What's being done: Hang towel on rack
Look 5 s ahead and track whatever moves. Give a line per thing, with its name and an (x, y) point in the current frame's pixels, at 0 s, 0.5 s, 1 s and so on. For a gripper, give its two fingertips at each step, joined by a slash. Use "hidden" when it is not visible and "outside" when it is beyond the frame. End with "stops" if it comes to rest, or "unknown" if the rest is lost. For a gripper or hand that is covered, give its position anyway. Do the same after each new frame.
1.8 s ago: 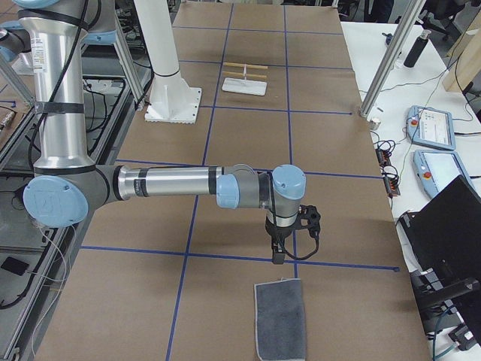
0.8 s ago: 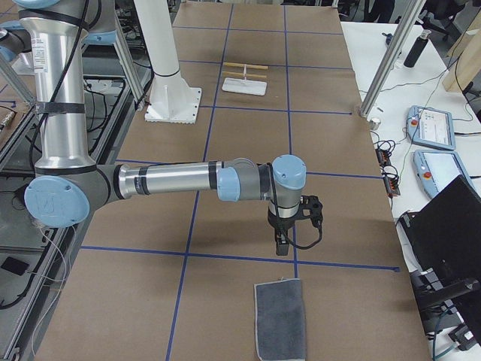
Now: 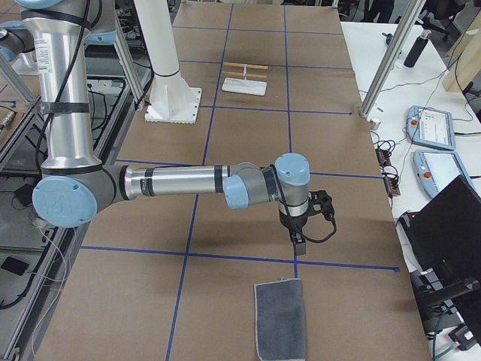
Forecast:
grey and blue towel: (280, 320) (280, 320) (280, 320) (280, 320) (280, 321) (283, 314) (296, 290) (309, 267) (312, 220) (312, 167) (306, 137)
robot's left gripper: outside outside outside outside outside outside outside outside outside outside (299, 14)/(294, 14)
robot's right gripper: (291, 229)/(298, 253) (287, 249)/(295, 271) (286, 266)/(296, 286) (288, 278)/(295, 292) (290, 283)/(293, 290) (292, 286)/(292, 286) (306, 273)/(306, 274) (322, 243)/(322, 243) (328, 190)/(328, 190) (323, 139)/(323, 139) (308, 106)/(308, 107)

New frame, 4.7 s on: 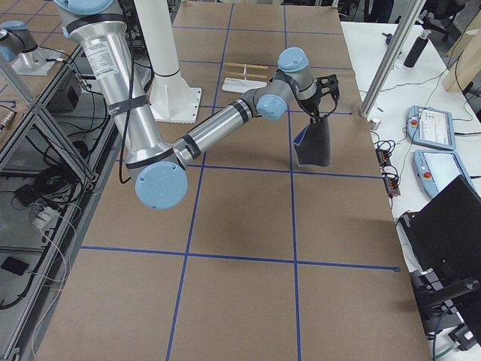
grey and blue towel: (313, 144) (301, 131) (290, 118) (279, 104) (274, 101) (270, 98) stops
robot's left gripper: (300, 2)/(293, 4) (296, 24)/(294, 23) (288, 47)/(290, 45) (282, 57)/(287, 57) (279, 63)/(283, 62) (274, 69)/(277, 69) (273, 70)/(275, 70) (271, 72)/(273, 72) stops
robot's right gripper: (319, 122)/(319, 123) (299, 101)/(299, 101) (285, 94)/(285, 94) (278, 83)/(278, 83) (268, 78)/(269, 78) stops

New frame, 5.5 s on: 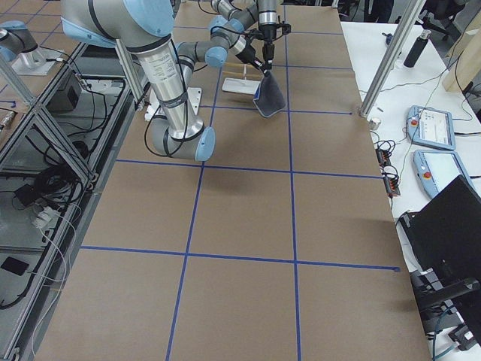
grey and blue towel: (269, 96) (269, 96) (269, 95) (269, 95) (266, 96) (267, 97) (265, 93) (263, 89) (261, 84) (261, 81) (261, 78)
robot's left gripper: (268, 72)/(270, 72) (268, 72)/(270, 72) (269, 72)/(269, 72) (269, 72)/(269, 72) (269, 72)/(269, 72) (269, 71)/(269, 71) (269, 70)/(269, 70) (265, 65)/(265, 64) (257, 61)/(257, 61) (260, 57)/(260, 57) (266, 52)/(266, 52)
robot's right gripper: (268, 76)/(268, 76) (268, 76)/(268, 76) (268, 76)/(269, 76) (269, 75)/(269, 75) (269, 73)/(271, 74) (268, 74)/(274, 77) (279, 79)/(288, 86) (295, 93)/(304, 102) (318, 113)/(326, 127) (334, 138)/(345, 154) (339, 153)/(352, 170)

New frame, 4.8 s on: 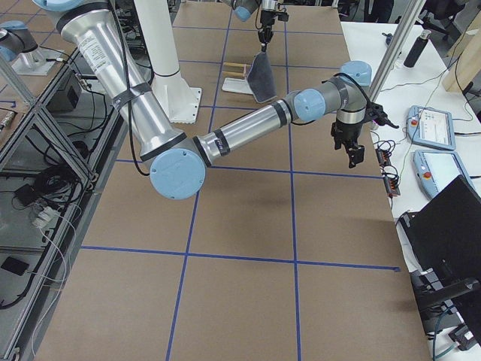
robot's left gripper: (264, 53)/(264, 53) (268, 50)/(268, 50) (268, 51)/(266, 51) (274, 44)/(267, 46) (291, 26)/(285, 29) outside/(291, 2) outside outside outside stops
robot's right gripper: (338, 150)/(352, 167) (339, 162)/(354, 181) (339, 174)/(351, 195) (335, 182)/(346, 205) (311, 218)/(318, 244) (301, 234)/(307, 260) (301, 234)/(308, 259) (300, 235)/(309, 260) (300, 235)/(309, 261) (293, 242)/(299, 269) (284, 249)/(290, 276)

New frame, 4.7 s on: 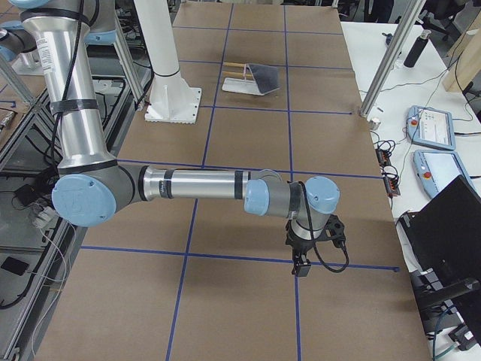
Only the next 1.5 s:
robot's right gripper: (289, 245)/(295, 272) (282, 251)/(288, 278) (280, 255)/(284, 284) (277, 257)/(280, 286)

